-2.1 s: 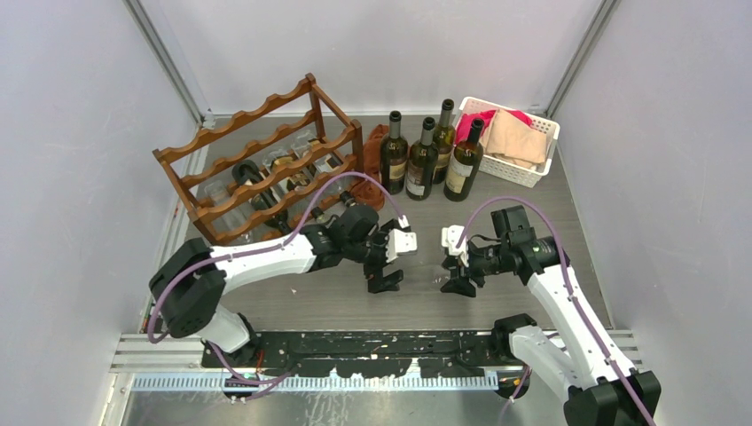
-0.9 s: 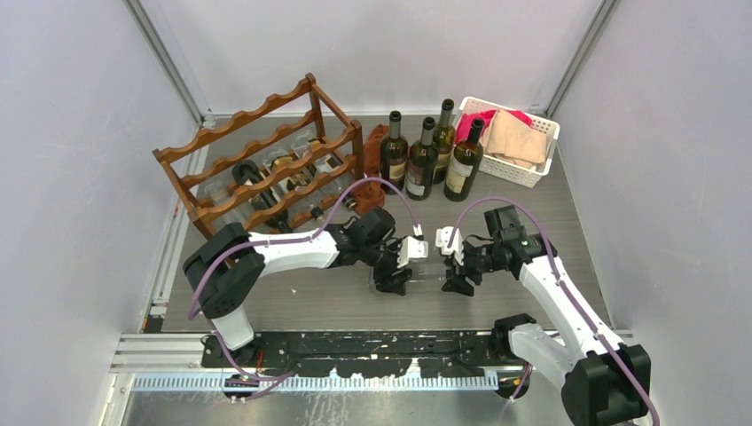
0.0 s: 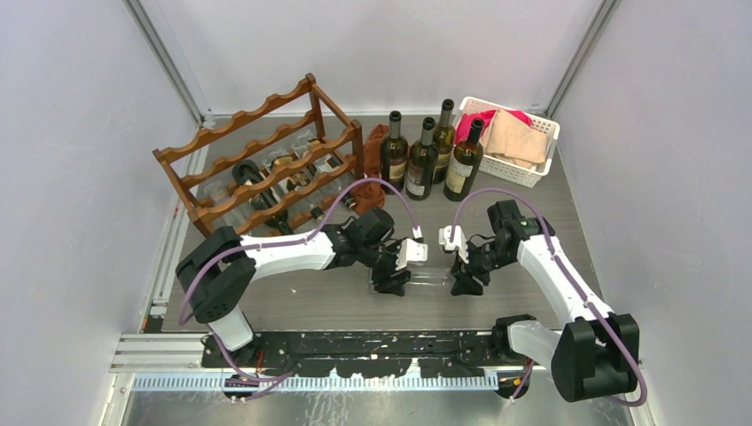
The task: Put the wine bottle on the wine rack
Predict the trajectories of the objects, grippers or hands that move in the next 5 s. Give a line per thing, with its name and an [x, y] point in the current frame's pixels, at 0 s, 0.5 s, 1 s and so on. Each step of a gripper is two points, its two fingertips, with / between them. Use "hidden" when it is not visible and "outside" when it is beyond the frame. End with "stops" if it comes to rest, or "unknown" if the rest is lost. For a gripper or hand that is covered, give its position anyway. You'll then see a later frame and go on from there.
clear glass bottle: [418, 280] [417, 280] [417, 282] [413, 278] [409, 267] [408, 267] [412, 272] [407, 257] [400, 238] [393, 220] [383, 203]
robot's left gripper: [405, 272]/[404, 291] [403, 273]/[402, 292] [404, 273]/[402, 298] [395, 257]/[396, 290] [385, 252]/[384, 284] [367, 248]/[366, 275] [356, 254]/[355, 283] [342, 232]/[346, 266] [322, 176]/[345, 207] [293, 169]/[325, 194] [280, 156]/[313, 179]
robot's right gripper: [452, 293]/[451, 275] [455, 300]/[454, 284] [456, 298]/[456, 287] [448, 288]/[448, 278] [439, 279]/[439, 273] [441, 276]/[440, 268] [449, 279]/[449, 269] [450, 284]/[452, 274] [443, 268]/[448, 259] [420, 239]/[426, 231] [401, 214]/[409, 206]

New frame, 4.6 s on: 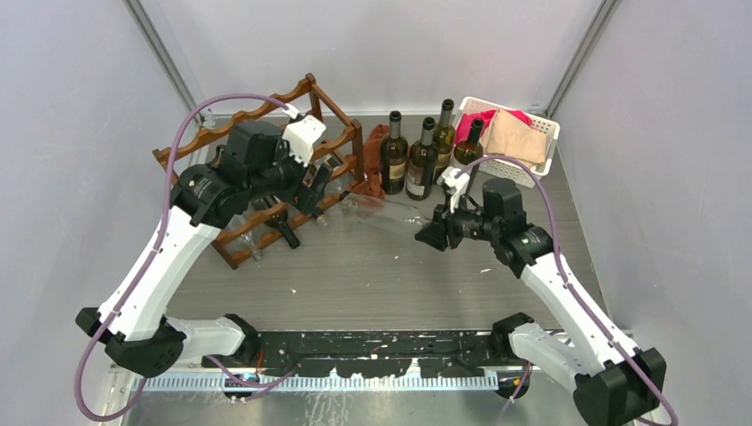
clear glass bottle: [392, 218] [382, 201] [371, 185] [351, 169] [335, 155] [324, 143] [315, 133] stops
robot's left gripper: [291, 169]/[323, 193] [279, 155]/[312, 178] [277, 151]/[310, 172] [276, 145]/[309, 165] [277, 139]/[310, 157] [273, 138]/[306, 154] [271, 140]/[303, 156] [271, 142]/[303, 157] [271, 141]/[303, 157] [272, 136]/[305, 150] [276, 137]/[311, 147]
robot's right gripper: [416, 235]/[422, 227] [400, 211]/[408, 204] [387, 196]/[396, 190] [365, 190]/[374, 183] [353, 182]/[362, 175] [340, 166]/[350, 159] [330, 163]/[339, 157] [326, 165]/[341, 156] [321, 159]/[342, 147] [322, 176]/[344, 158] [329, 190]/[351, 164]

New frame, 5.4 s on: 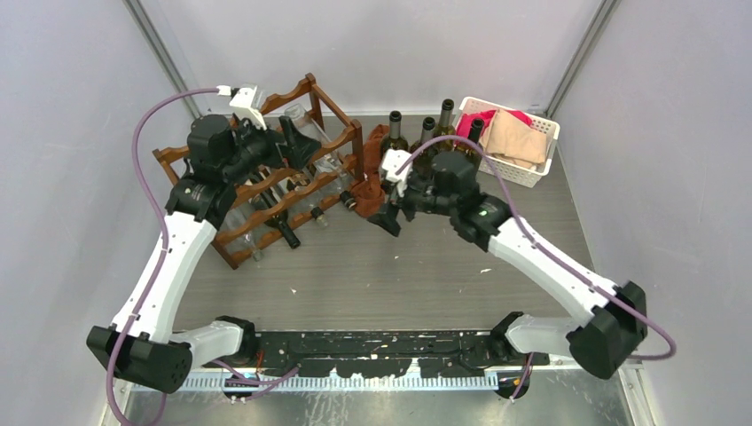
dark wine bottle with cream label: [463, 166] [463, 166] [463, 166] [463, 166] [464, 174] [458, 198] [427, 231] [415, 232] [409, 232] [404, 227] [401, 222]
robot's left gripper: [288, 136]/[319, 141] [309, 134]/[329, 133] [315, 143]/[334, 142] [310, 146]/[329, 147] [317, 154]/[334, 158] [346, 179]/[363, 196] [351, 182]/[370, 198] [358, 193]/[380, 207] [366, 207]/[389, 227] [381, 229]/[398, 255] [381, 233]/[393, 253]
robot's right gripper: [369, 216]/[383, 181] [452, 157]/[483, 133] [467, 135]/[499, 119] [462, 138]/[487, 126] [470, 138]/[481, 134] [470, 168]/[480, 162] [448, 188]/[455, 186] [441, 187]/[447, 187] [439, 188]/[445, 189] [435, 183]/[440, 185] [434, 175]/[438, 178]

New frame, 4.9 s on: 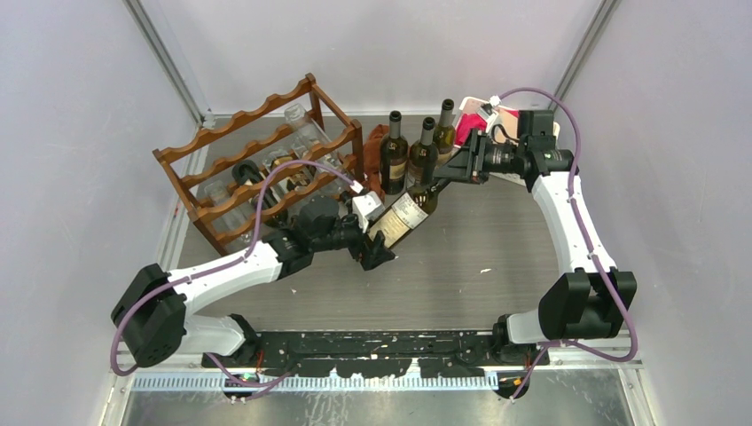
dark wine bottle with cream label: [401, 220] [401, 235] [402, 241] [403, 247] [403, 250] [403, 251] [403, 252] [405, 254] [409, 262] [403, 253] [385, 237]
robot's left gripper: [381, 231]/[395, 254] [374, 244]/[383, 268] [372, 259]/[378, 282] [373, 260]/[379, 283] [374, 262]/[379, 284] [374, 263]/[379, 284] [374, 264]/[379, 285] [374, 260]/[380, 286] [366, 247]/[372, 280] [344, 189]/[364, 222] [310, 160]/[341, 187]
robot's right gripper: [433, 174]/[438, 177] [435, 201]/[450, 202] [446, 206]/[457, 183] [437, 255]/[427, 216] [432, 263]/[417, 226] [427, 261]/[412, 227] [426, 260]/[413, 230] [427, 262]/[416, 230] [433, 274]/[427, 241] [428, 277]/[434, 247] [401, 260]/[415, 234]

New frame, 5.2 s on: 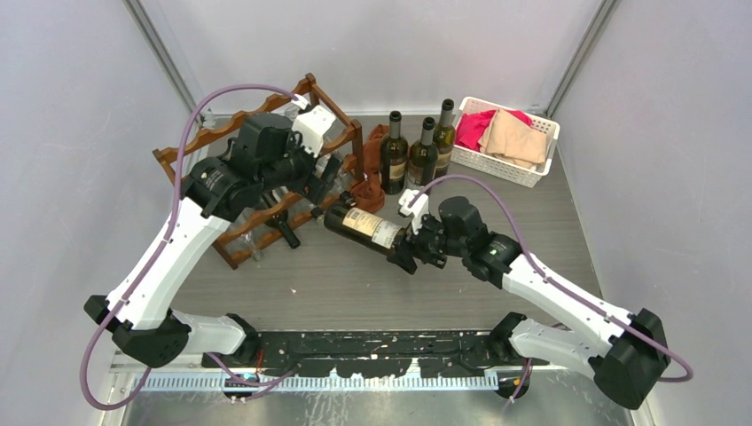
dark wine bottle with cream label: [376, 232] [354, 216] [341, 203] [332, 191] [314, 176] [292, 155] [285, 144] stops
robot's left gripper: [300, 158]/[333, 183] [289, 154]/[325, 177] [284, 152]/[320, 174] [284, 152]/[319, 173] [282, 143]/[319, 163] [262, 125]/[303, 141] [257, 123]/[298, 137] stops
robot's right gripper: [388, 256]/[403, 232] [361, 237]/[379, 214] [350, 230]/[368, 208] [336, 219]/[357, 200] [314, 201]/[337, 185] [297, 191]/[321, 177] [295, 184]/[321, 171] [291, 179]/[316, 164] [286, 178]/[310, 162] stops

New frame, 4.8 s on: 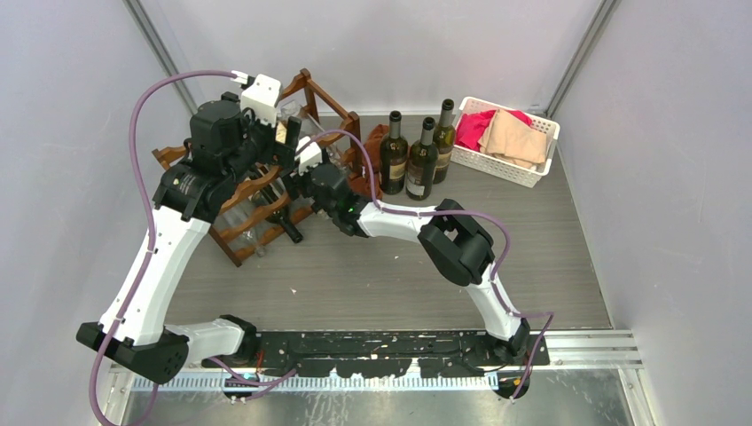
robot's right gripper: [286, 175]/[310, 159] [285, 175]/[310, 159] [285, 175]/[310, 160] [285, 175]/[310, 160] [286, 176]/[310, 160] [285, 175]/[311, 160] [283, 172]/[310, 157] [280, 173]/[308, 156] [286, 175]/[313, 157] [293, 197]/[317, 172] [311, 215]/[329, 181]

